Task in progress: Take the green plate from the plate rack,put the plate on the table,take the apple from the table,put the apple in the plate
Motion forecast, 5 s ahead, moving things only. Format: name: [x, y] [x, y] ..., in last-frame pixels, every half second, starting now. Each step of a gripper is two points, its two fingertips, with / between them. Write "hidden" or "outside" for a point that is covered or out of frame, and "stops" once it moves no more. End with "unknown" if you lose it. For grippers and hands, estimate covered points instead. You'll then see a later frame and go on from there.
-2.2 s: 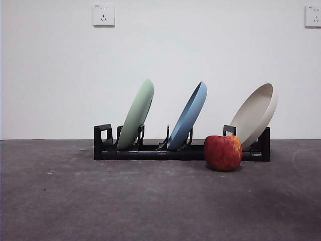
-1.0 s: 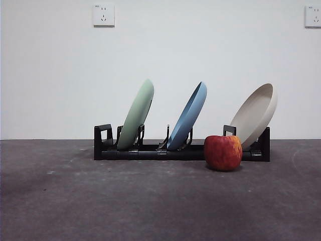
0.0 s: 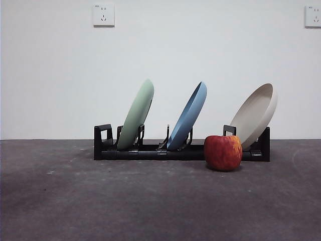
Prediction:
green plate: [136, 114] [136, 114] [136, 114] [136, 114] [136, 114] [136, 114] [136, 114] [136, 114] [134, 94] [125, 54] [112, 38]
left gripper: outside outside [25, 28]/[48, 1] [81, 45]/[110, 17] [116, 67]/[145, 52] [131, 86]/[155, 77] [137, 102]/[155, 97] [142, 100]/[150, 99] [139, 77]/[145, 77] [131, 30]/[137, 30] [123, 13]/[127, 15]

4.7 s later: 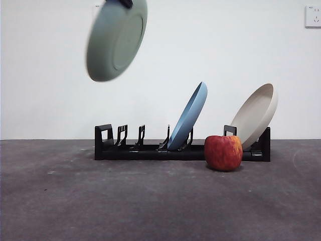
green plate: [117, 35] [107, 41] [118, 116] [130, 163] [140, 185] stops
red apple: [223, 153] [223, 153] [223, 153] [223, 153] [223, 153] [223, 153] [223, 153] [223, 153] [223, 153] [223, 153] [220, 144]
left gripper: [125, 7]/[131, 7] [122, 20]/[125, 24] [129, 113]/[132, 120] [133, 166]/[138, 175] [135, 188]/[143, 201] [128, 181]/[153, 198] [144, 71]/[177, 95] outside outside outside outside
right gripper: outside outside outside outside outside outside outside [259, 38]/[299, 70] [211, 119]/[253, 126] [200, 138]/[239, 141] [199, 142]/[239, 141]

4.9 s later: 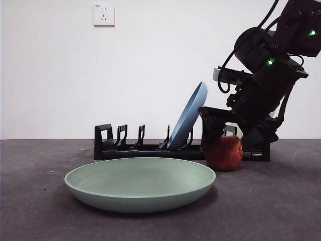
red apple: [223, 153] [209, 111] [166, 148] [155, 164] [153, 166] stops
right gripper: [202, 151]/[241, 150] [188, 107]/[228, 109] [142, 146]/[187, 142] [126, 165]/[178, 158] [138, 124]/[191, 128] [160, 62]/[209, 81] outside outside outside outside outside

